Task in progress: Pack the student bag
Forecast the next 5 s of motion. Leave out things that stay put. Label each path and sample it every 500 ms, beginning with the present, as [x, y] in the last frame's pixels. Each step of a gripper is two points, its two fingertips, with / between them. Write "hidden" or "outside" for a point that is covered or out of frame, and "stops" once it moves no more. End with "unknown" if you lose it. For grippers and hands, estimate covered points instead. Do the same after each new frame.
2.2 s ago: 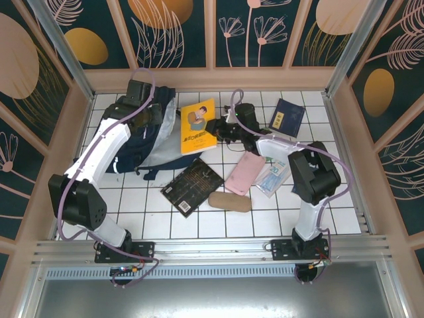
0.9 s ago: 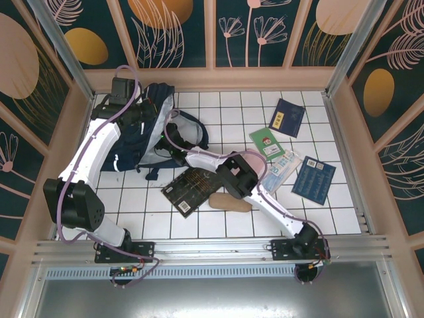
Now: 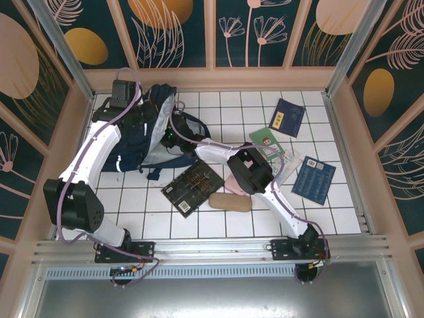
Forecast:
navy backpack: [149, 131] [149, 131] [149, 132] [149, 132] [146, 133] [142, 135] stops
black book: [192, 187] [192, 187] [192, 187] [192, 187] [193, 186] [195, 185] [195, 183] [195, 180] [195, 180] [197, 175] [201, 174]
pink pencil case: [245, 172] [245, 172] [245, 172] [245, 172] [245, 172] [245, 172] [245, 172] [245, 172] [246, 172] [250, 168] [254, 166]
robot's left gripper: [153, 111]/[154, 111] [155, 112]/[155, 112] [155, 113]/[155, 113] [153, 112]/[153, 112] [150, 115]/[150, 115] [147, 122]/[155, 120] [151, 133]/[161, 129] [166, 165]/[175, 162] [170, 175]/[180, 172] [171, 176]/[181, 173] [175, 174]/[185, 171]
robot's right gripper: [148, 128]/[155, 134] [153, 134]/[154, 136] [138, 133]/[143, 138] [147, 130]/[155, 137] [171, 131]/[177, 135] [197, 175]/[201, 175] [206, 159]/[210, 160] [203, 164]/[214, 166] [207, 186]/[221, 189] [203, 171]/[216, 175] [208, 169]/[222, 173]

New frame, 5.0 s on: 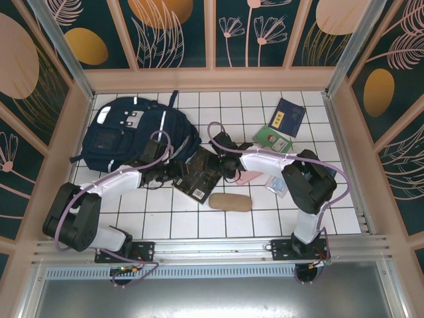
navy backpack: [139, 135] [139, 135] [139, 135] [139, 135] [139, 135] [139, 135] [139, 135] [141, 135] [154, 135] [164, 137] [164, 138]
black book: [201, 174] [201, 174] [202, 175] [201, 167] [205, 167] [214, 162] [223, 152] [221, 151] [207, 137] [185, 130] [169, 132]
robot's left gripper: [175, 174]/[185, 171] [177, 177]/[185, 175] [178, 179]/[185, 177] [182, 180]/[189, 177] [182, 181]/[189, 178] [178, 151]/[187, 149] [174, 142]/[186, 142] [179, 137]/[179, 137] [181, 113]/[181, 113] [185, 112]/[185, 112] [187, 114]/[187, 114]
robot's right gripper: [208, 169]/[222, 172] [210, 178]/[224, 183] [206, 174]/[218, 181] [199, 158]/[207, 166] [210, 169]/[211, 170] [218, 160]/[220, 162] [227, 153]/[229, 154] [226, 152]/[228, 153] [212, 136]/[214, 138] [191, 130]/[192, 131] [174, 138]/[176, 140]

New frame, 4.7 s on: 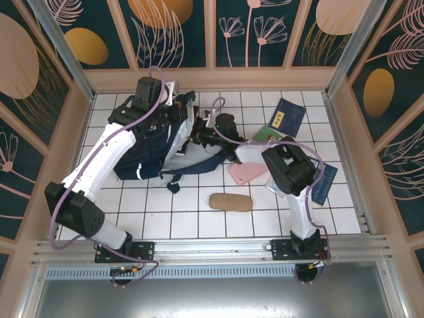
black book: [175, 129] [164, 134] [167, 136] [168, 137] hidden hidden hidden hidden hidden hidden hidden
navy book with yellow label: [287, 118] [287, 118] [287, 118] [287, 118] [287, 118] [287, 118] [287, 118] [287, 118] [273, 120] [259, 122] [248, 123]
green notebook: [272, 141] [272, 141] [272, 141] [272, 141] [272, 141] [272, 141] [272, 141] [272, 141] [269, 143] [266, 145] [263, 147]
robot's left gripper: [186, 112]/[186, 112] [187, 114]/[187, 114] [188, 115]/[188, 115] [189, 116]/[189, 116] [189, 117]/[189, 117] [188, 119]/[188, 119] [181, 124]/[185, 123] [188, 119]/[198, 117] [205, 115]/[214, 112] [206, 117]/[215, 114] [214, 120]/[222, 117]
robot's right gripper: [181, 129]/[182, 130] [171, 140]/[175, 144] [176, 143]/[184, 147] [180, 148]/[181, 149] [168, 140]/[171, 142] [165, 138]/[168, 142] [194, 140]/[201, 144] [250, 126]/[257, 131] [280, 114]/[283, 117] [268, 115]/[272, 118] [238, 124]/[243, 127]

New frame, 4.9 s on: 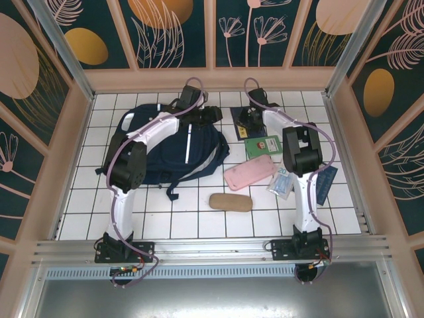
navy book with yellow label: [248, 123] [248, 123] [248, 123] [245, 123] [244, 122] [248, 121] [251, 119] [252, 122] [248, 128] [243, 130] [227, 133]
robot's left gripper: [211, 120]/[220, 116] [228, 122]/[235, 118] [231, 129]/[237, 126] [231, 131]/[234, 130] [229, 131]/[232, 129] [230, 131]/[233, 129] [224, 124]/[232, 122] [195, 135]/[206, 135] [191, 145]/[200, 147] [194, 141]/[194, 141] [179, 119]/[179, 119]
robot's right gripper: [239, 124]/[243, 126] [256, 116]/[266, 121] [256, 120]/[266, 124] [251, 120]/[258, 124] [247, 114]/[254, 118] [248, 125]/[249, 126] [254, 121]/[255, 122] [253, 129]/[255, 130] [250, 136]/[251, 138] [246, 138]/[247, 139] [227, 140]/[228, 141]

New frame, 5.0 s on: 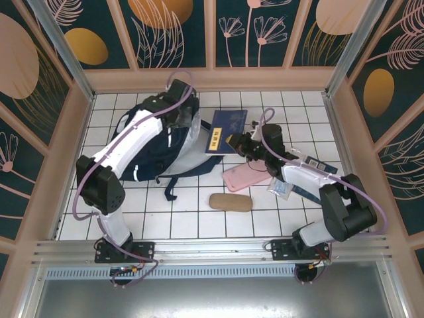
blue book with barcode: [315, 180] [315, 180] [315, 180] [315, 180] [315, 180] [315, 180] [315, 180] [315, 180] [315, 180] [311, 173] [298, 161]
green notebook: [262, 148] [262, 148] [262, 148] [262, 148] [262, 148] [262, 148] [262, 148] [262, 148] [262, 148] [259, 146] [247, 138]
pink pencil case: [249, 174] [249, 174] [249, 174] [249, 174] [249, 174] [249, 174] [249, 174] [249, 174] [249, 174] [246, 173] [237, 170]
clear ruler set pouch: [286, 174] [286, 174] [286, 174] [286, 174] [286, 174] [286, 174] [286, 174] [286, 174] [286, 174] [282, 169] [270, 158]
robot's left gripper: [179, 119]/[179, 119] [173, 112]/[173, 112] [172, 110]/[173, 110] [173, 109]/[173, 109] [175, 110]/[175, 110] [174, 111]/[174, 111] [175, 114]/[175, 114] [180, 120]/[185, 119] [188, 118]/[203, 113] [201, 118]/[219, 113] [204, 119]/[221, 115]
robot's right gripper: [228, 140]/[229, 141] [185, 138]/[186, 139] [165, 138]/[167, 140] [169, 141]/[177, 147] [178, 143]/[178, 143] [163, 140]/[167, 143] [180, 146]/[187, 150] [228, 141]/[239, 149] [290, 151]/[301, 166] [305, 169]/[313, 186] [283, 148]/[291, 162]

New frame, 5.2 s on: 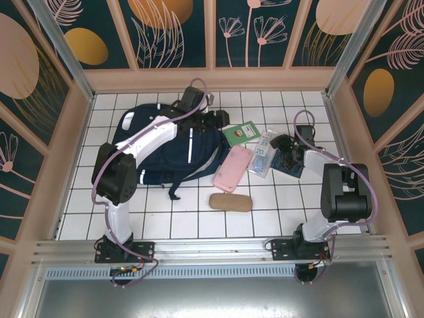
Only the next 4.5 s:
blue book with barcode: [291, 156] [291, 156] [291, 156] [290, 156] [288, 153] [285, 151] [283, 152] [281, 152] [278, 150] [276, 149]
robot's left gripper: [212, 124]/[227, 121] [245, 137]/[254, 136] [269, 150]/[276, 149] [270, 156]/[276, 155] [269, 155]/[275, 155] [270, 155]/[280, 154] [264, 149]/[275, 149] [260, 149]/[270, 148] [259, 151]/[269, 150] [256, 149]/[266, 149]
robot's right gripper: [274, 145]/[283, 158] [293, 143]/[304, 156] [299, 156]/[307, 165] [298, 161]/[305, 167] [293, 158]/[298, 163] [290, 154]/[295, 159] [290, 158]/[298, 165] [288, 160]/[296, 165] [282, 157]/[290, 162] [279, 155]/[287, 160]

